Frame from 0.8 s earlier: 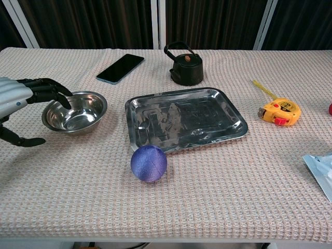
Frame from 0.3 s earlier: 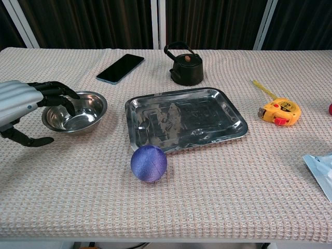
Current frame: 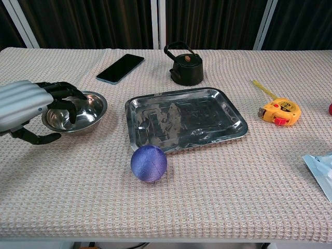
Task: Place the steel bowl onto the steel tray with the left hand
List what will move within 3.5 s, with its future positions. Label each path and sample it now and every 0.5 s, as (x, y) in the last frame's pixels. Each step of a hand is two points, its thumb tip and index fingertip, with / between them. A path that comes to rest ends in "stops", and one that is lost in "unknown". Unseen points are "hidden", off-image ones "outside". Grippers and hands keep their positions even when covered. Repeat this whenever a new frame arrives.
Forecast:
steel bowl: (75, 113) (82, 109) (123, 85) (163, 90) (194, 100) (200, 106) stops
left robot hand: (60, 135)/(73, 122) (63, 121)/(69, 116) (98, 79)/(106, 78) (141, 81)/(150, 79) (173, 95)/(185, 87) (163, 112)/(188, 85) (144, 107)/(176, 61) outside

